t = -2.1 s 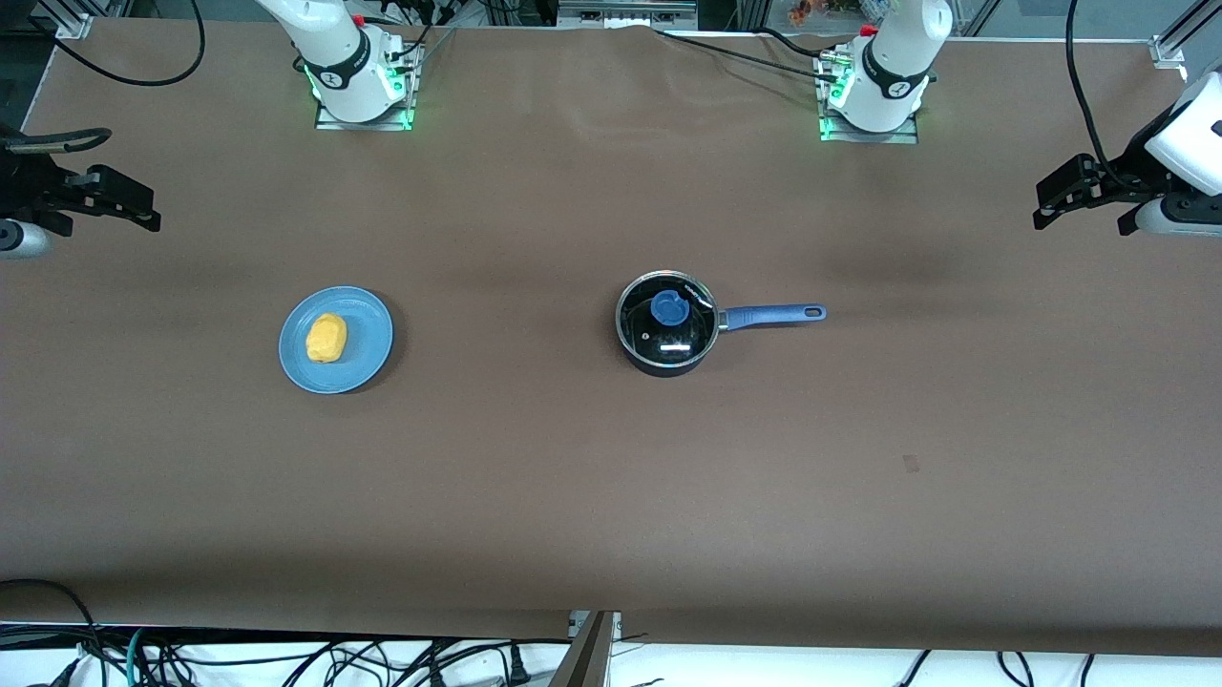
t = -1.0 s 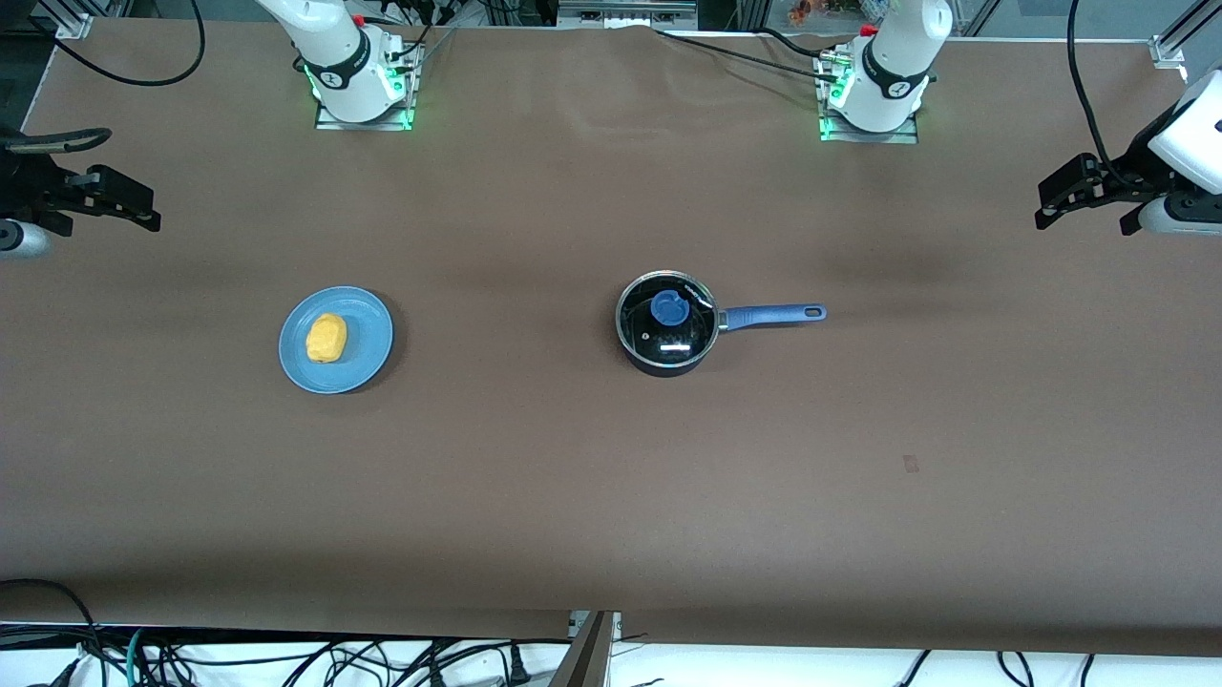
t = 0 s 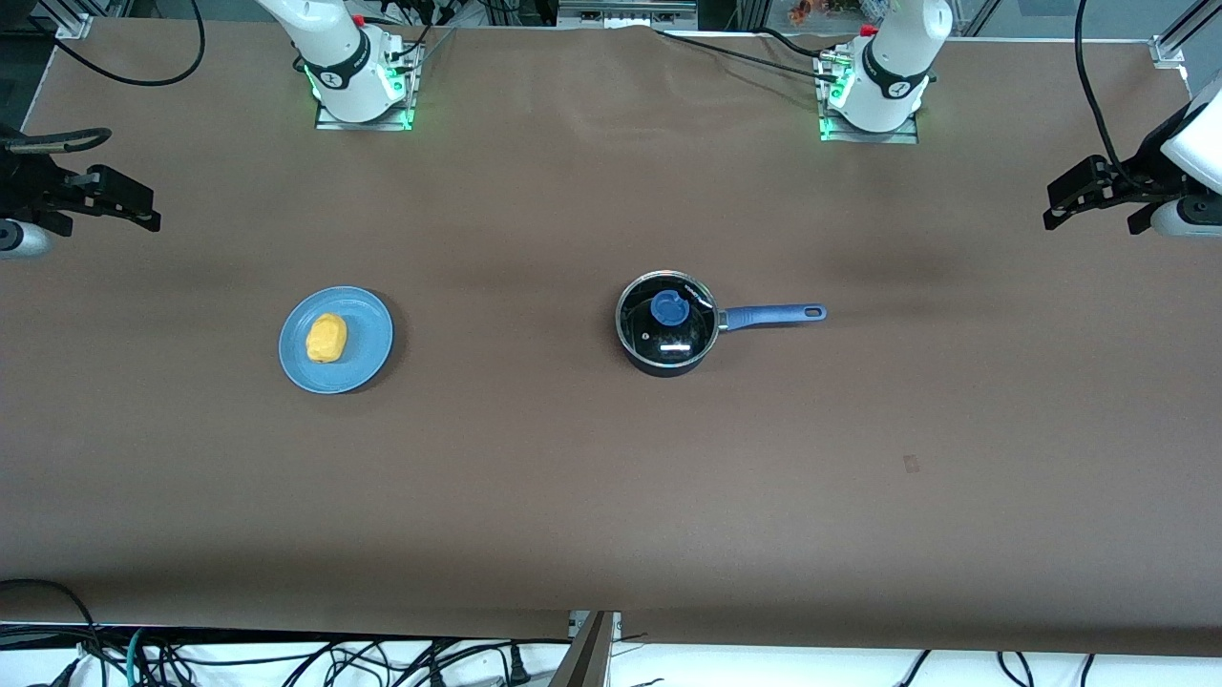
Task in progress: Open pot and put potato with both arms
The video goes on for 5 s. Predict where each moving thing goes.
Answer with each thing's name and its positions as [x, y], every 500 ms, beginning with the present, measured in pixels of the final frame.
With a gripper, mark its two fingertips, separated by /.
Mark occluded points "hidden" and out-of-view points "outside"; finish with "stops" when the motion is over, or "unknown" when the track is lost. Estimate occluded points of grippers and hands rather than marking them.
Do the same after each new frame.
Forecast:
robot's left gripper: [1048, 223]/[1126, 226] [1047, 223]/[1125, 226] [1047, 222]/[1125, 226] [1043, 218]/[1120, 220] [1009, 230]/[1079, 229] [881, 251]/[946, 242] [727, 265]/[786, 254] [666, 294]/[719, 279] [647, 311]/[696, 295] [640, 308]/[689, 292] [642, 311]/[686, 297]
robot's right gripper: [74, 228]/[154, 224] [74, 228]/[155, 224] [74, 228]/[154, 224] [86, 242]/[165, 237] [104, 258]/[179, 253] [135, 284]/[204, 280] [200, 317]/[260, 317] [261, 337]/[311, 342] [284, 345]/[332, 353] [299, 344]/[346, 352] [304, 337]/[350, 344]

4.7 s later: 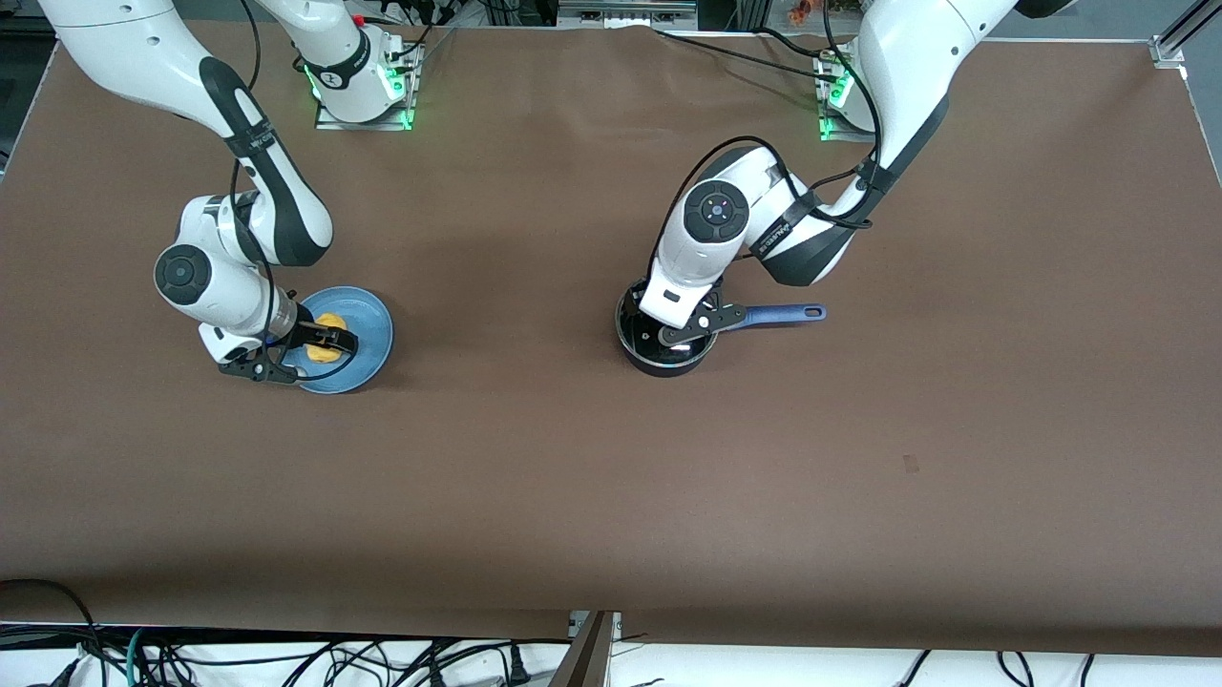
yellow potato: [327, 338] [325, 338] [320, 346] [324, 354] [357, 357] [452, 344] [581, 323] [654, 326] [663, 324] [671, 333] [674, 330]
glass lid with blue knob: [666, 317] [666, 317] [666, 319] [666, 322] [681, 325] [749, 328] [853, 330] [926, 348] [922, 375] [923, 389] [922, 394]
robot's left gripper: [641, 311]/[687, 296] [643, 311]/[684, 298] [646, 311]/[677, 302] [651, 313]/[671, 307] [660, 313]/[679, 307] [731, 310]/[753, 304] [852, 315]/[876, 314] [917, 331]/[940, 333] [913, 358]/[933, 361] [917, 376]/[937, 378] [909, 379]/[959, 384]
robot's right gripper: [302, 342]/[348, 349] [307, 335]/[349, 342] [314, 338]/[343, 343] [307, 350]/[338, 354] [337, 354]/[372, 353] [437, 335]/[472, 338] [581, 313]/[615, 319] [647, 321]/[679, 325] [653, 318]/[685, 320] [650, 317]/[682, 319] [631, 313]/[682, 318]

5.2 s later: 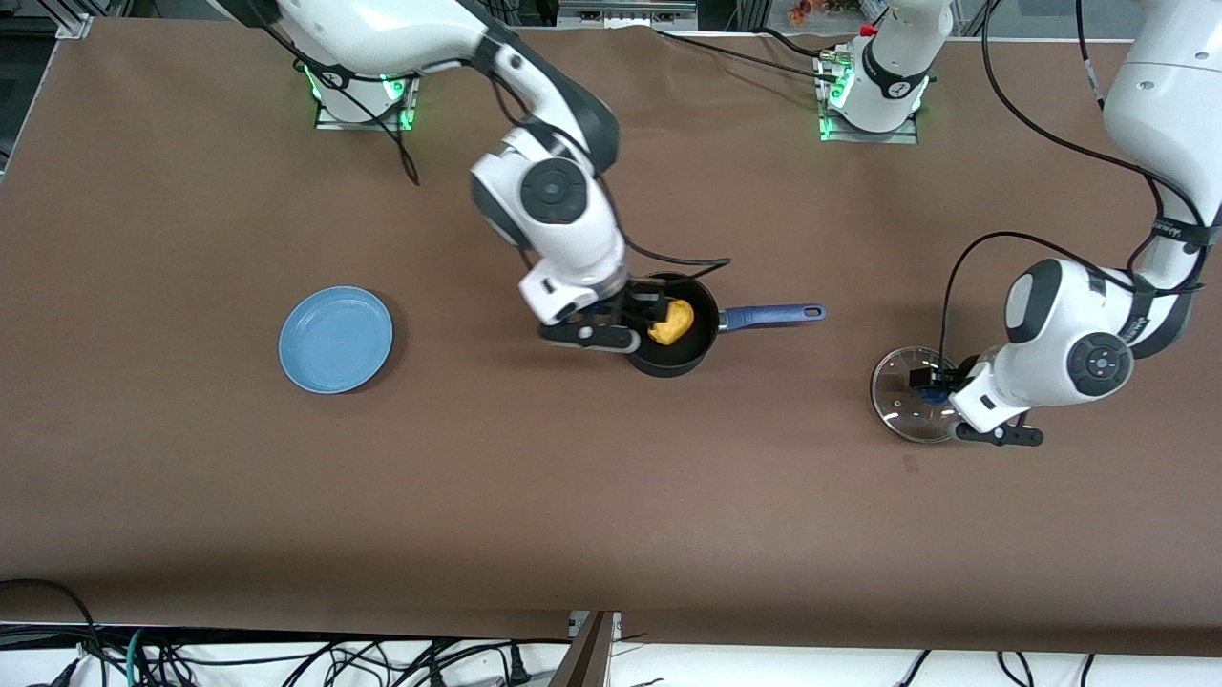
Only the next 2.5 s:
robot's left gripper: [916, 383]/[967, 387] [945, 355]/[1008, 360] [958, 265]/[1035, 273] [971, 248]/[1050, 254] [1023, 258]/[1099, 266] [1027, 262]/[1104, 269]
robot's right gripper: [594, 319]/[650, 325] [427, 330]/[492, 328] [227, 314]/[301, 302] [131, 230]/[214, 228] [116, 208]/[197, 205] [110, 210]/[189, 209]

